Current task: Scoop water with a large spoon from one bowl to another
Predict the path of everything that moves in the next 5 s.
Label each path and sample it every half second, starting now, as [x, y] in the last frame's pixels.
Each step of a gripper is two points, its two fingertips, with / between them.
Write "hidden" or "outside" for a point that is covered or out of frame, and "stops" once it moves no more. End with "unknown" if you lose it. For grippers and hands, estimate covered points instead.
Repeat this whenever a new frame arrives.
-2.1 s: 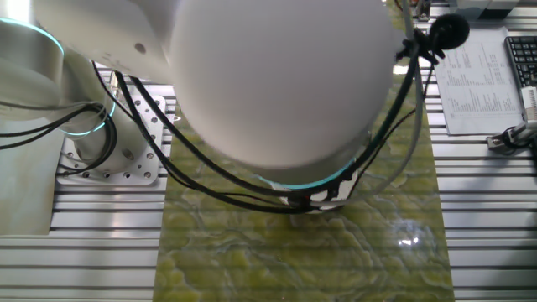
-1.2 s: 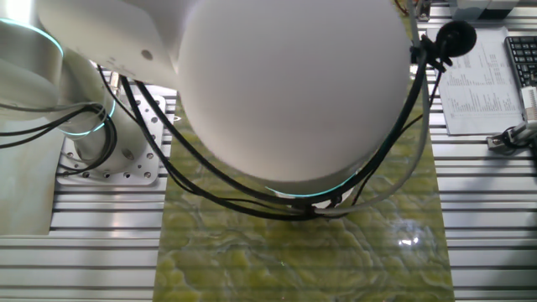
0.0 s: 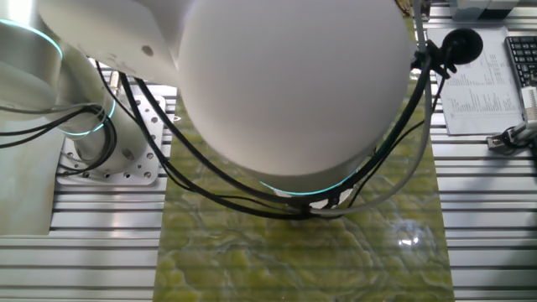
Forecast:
black two-finger gripper: [294, 172]/[318, 171] [292, 178]/[316, 177] [294, 187]/[318, 186] [291, 190]/[315, 190] [291, 201]/[314, 200] [288, 206]/[312, 206] [288, 207]/[311, 207] [288, 207]/[311, 207] [288, 208]/[311, 208] stops

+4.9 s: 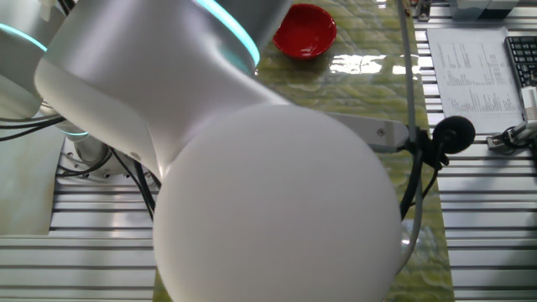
black two-finger gripper: [288, 211]/[311, 211] [287, 210]/[310, 211] [288, 212]/[312, 213] [291, 209]/[314, 211] [293, 206]/[316, 208] [293, 203]/[317, 206] [294, 200]/[317, 203] [295, 197]/[319, 200] [295, 195]/[319, 199] stops

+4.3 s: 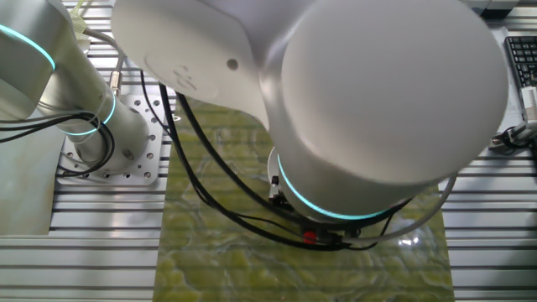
black ladle with red-tipped handle: [304, 203] [305, 201] [306, 198] [306, 195] [306, 191] [306, 188] [306, 184] [305, 181] [308, 179] [312, 174] [315, 168]
black two-finger gripper: [295, 195]/[319, 198] [296, 193]/[320, 196] [297, 191]/[321, 194] [298, 188]/[321, 192] [298, 185]/[321, 188] [298, 182]/[321, 186] [297, 181]/[321, 184] [298, 179]/[321, 182] [301, 177]/[324, 179] [304, 173]/[327, 175] [307, 169]/[330, 171]

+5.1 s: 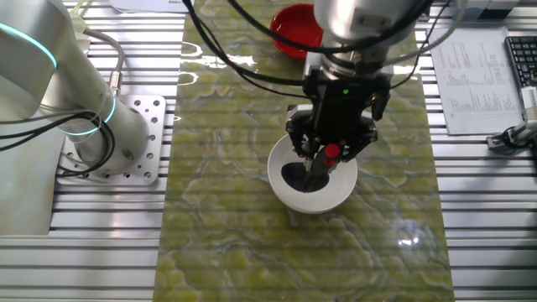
black ladle with red-tipped handle: [315, 168] [316, 161] [317, 155] [318, 150] [320, 147] [321, 143] [323, 138] [323, 136] [323, 135] [322, 133] [322, 130]
black two-finger gripper: [307, 169]/[330, 171] [309, 160]/[331, 163] [311, 151]/[332, 154] [312, 145]/[333, 148] [314, 141]/[335, 144] [317, 135]/[337, 139] [319, 130]/[340, 134] [321, 127]/[341, 130] [321, 124]/[341, 128] [321, 122]/[341, 125] [322, 117]/[341, 120]

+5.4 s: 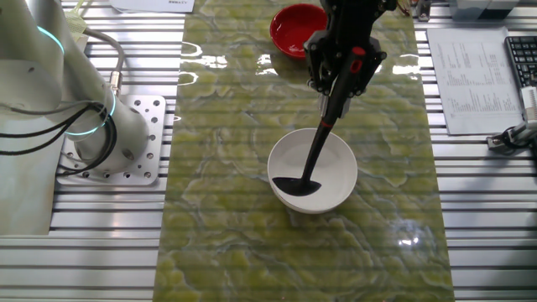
black ladle with red-tipped handle: [323, 128] [325, 124] [327, 120] [330, 113] [330, 112] [331, 110] [331, 108] [331, 106] stops
black two-finger gripper: [323, 115]/[341, 117] [326, 110]/[344, 112] [328, 103]/[346, 107] [331, 96]/[349, 98] [332, 93]/[349, 96] [332, 90]/[350, 93] [332, 87]/[350, 90] stops

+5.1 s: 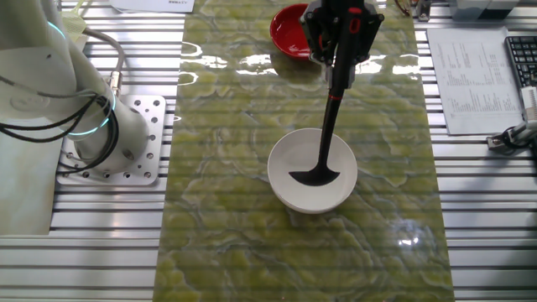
black ladle with red-tipped handle: [332, 103] [334, 108] [335, 112] [336, 116] [336, 126] [337, 138] [337, 151] [331, 166] [324, 180] stops
black two-finger gripper: [329, 86]/[350, 88] [328, 95]/[350, 96] [327, 103]/[350, 105] [326, 111]/[351, 112] [325, 123]/[350, 125] [327, 139]/[352, 141] [327, 152]/[352, 155] [322, 164]/[348, 168] [318, 176]/[343, 181] stops

